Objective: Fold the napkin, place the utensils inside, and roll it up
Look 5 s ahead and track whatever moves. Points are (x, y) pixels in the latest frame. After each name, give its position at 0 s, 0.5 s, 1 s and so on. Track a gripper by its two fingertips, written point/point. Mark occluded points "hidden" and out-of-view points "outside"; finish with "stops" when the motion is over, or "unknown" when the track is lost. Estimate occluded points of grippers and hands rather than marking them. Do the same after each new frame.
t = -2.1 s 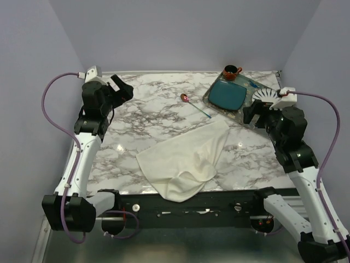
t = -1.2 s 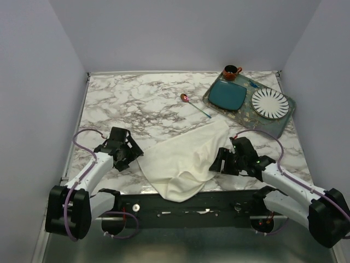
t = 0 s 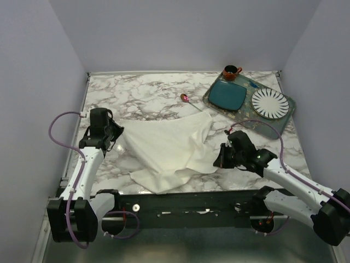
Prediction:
white cloth napkin: (170, 150) (158, 139) (165, 134) (166, 135) (166, 135) (166, 135) (166, 132) (161, 126) (152, 138) (145, 146) (145, 139)
robot's left gripper: (121, 128)/(121, 128) (100, 109)/(100, 109) (127, 91)/(134, 87) (108, 137)/(123, 129) (123, 144)/(136, 139) (127, 142)/(137, 138) (132, 139)/(132, 139) (100, 98)/(100, 98) (58, 97)/(58, 97) (89, 112)/(89, 112) (83, 107)/(97, 97)
robot's right gripper: (215, 164)/(215, 164) (212, 156)/(212, 156) (214, 162)/(214, 162) (213, 163)/(213, 163) (211, 163)/(211, 163) (211, 164)/(211, 164) (209, 159)/(209, 159) (219, 120)/(219, 120) (224, 99)/(224, 99) (174, 86)/(174, 86) (179, 90)/(192, 92)

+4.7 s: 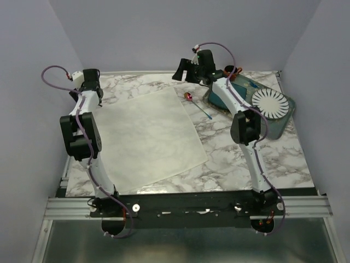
white cloth napkin: (145, 139) (145, 139) (146, 138) (146, 135) (146, 133) stops
robot's left gripper: (81, 107)/(91, 100) (106, 122)/(118, 114) (136, 136)/(146, 130) (135, 124)/(146, 117) (117, 126)/(128, 118) (140, 94)/(143, 92) (159, 96)/(160, 95) (162, 90)/(163, 88) (162, 88)/(164, 87) (161, 89)/(164, 86) (132, 102)/(143, 95)
robot's right gripper: (172, 79)/(184, 81) (180, 109)/(190, 108) (194, 149)/(197, 148) (195, 139)/(199, 138) (188, 140)/(197, 138) (195, 144)/(196, 144) (198, 147)/(198, 147) (195, 148)/(196, 148) (194, 150)/(194, 150) (200, 147)/(200, 147) (194, 143)/(204, 140)

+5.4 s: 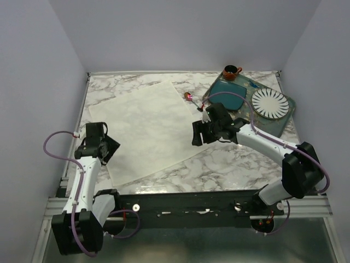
white cloth napkin: (148, 131) (148, 131) (148, 131) (148, 131) (148, 129) (150, 124) stops
robot's left gripper: (112, 154)/(118, 146) (97, 145)/(103, 137) (75, 125)/(82, 116) (84, 128)/(93, 120) (96, 143)/(103, 135) (114, 154)/(119, 148) (127, 163)/(132, 157) (126, 162)/(130, 157) (126, 160)/(128, 157) (126, 159)/(126, 159) (125, 153)/(125, 153)
robot's right gripper: (192, 143)/(203, 140) (167, 161)/(176, 153) (127, 176)/(129, 171) (124, 177)/(126, 174) (130, 168)/(131, 168) (141, 147)/(142, 147) (140, 147)/(141, 147) (141, 148)/(141, 147) (141, 148)/(141, 147) (142, 150)/(151, 145) (166, 145)/(177, 140)

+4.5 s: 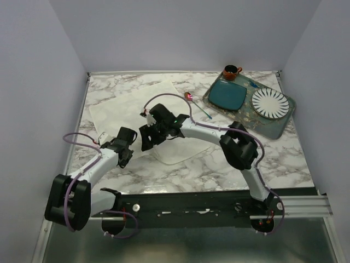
white cloth napkin: (150, 123) (151, 123) (152, 121) (155, 117) (156, 115) (156, 114) (156, 112) stops
robot's left gripper: (126, 159)/(126, 159) (125, 153)/(125, 153) (132, 132)/(132, 132) (148, 102)/(148, 102) (160, 90)/(160, 90) (164, 87)/(164, 87) (165, 82)/(165, 82) (164, 81)/(164, 81) (162, 78)/(162, 78) stops
robot's right gripper: (142, 150)/(151, 145) (166, 145)/(177, 140) (186, 142)/(197, 140) (193, 136)/(205, 134) (199, 133)/(211, 132) (199, 135)/(212, 135) (200, 135)/(212, 134) (200, 135)/(212, 134) (200, 135)/(212, 135) (201, 136)/(211, 136) (201, 138)/(211, 137)

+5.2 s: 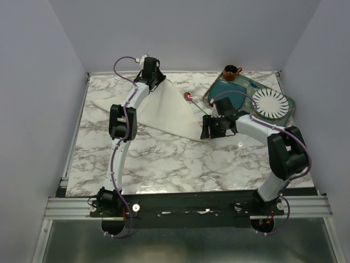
robot's left gripper: (162, 77)/(162, 77) (162, 76)/(162, 76) (161, 77)/(161, 77) (161, 79)/(161, 79) (161, 72)/(161, 72) (159, 77)/(164, 72) (121, 76)/(124, 73) (107, 100)/(107, 100) (102, 99)/(102, 99) (93, 102)/(93, 102) (98, 98)/(98, 98)
robot's right gripper: (201, 138)/(211, 137) (203, 137)/(208, 137) (205, 137)/(205, 137) (206, 139)/(206, 139) (206, 138)/(206, 138) (203, 132)/(212, 132) (199, 130)/(207, 129) (195, 130)/(197, 130) (200, 133)/(202, 133) (205, 138)/(207, 138) (202, 132)/(204, 132)

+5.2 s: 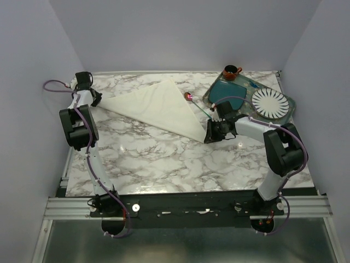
robot's left gripper: (97, 102)/(97, 102) (95, 104)/(95, 103) (91, 107)/(92, 106) (93, 104)/(95, 101) (139, 116)/(140, 116) (136, 117)/(140, 114) (160, 120)/(172, 116) (164, 124)/(177, 123) (166, 116)/(179, 114) (174, 112)/(184, 105) (182, 105)/(189, 98)
robot's right gripper: (205, 141)/(207, 141) (204, 134)/(206, 134) (205, 141)/(207, 141) (204, 134)/(206, 134) (188, 132)/(191, 132) (197, 138)/(208, 137) (190, 102)/(197, 100) (194, 108)/(200, 106) (197, 109)/(198, 109) (198, 108)/(198, 108) (198, 103)/(198, 103)

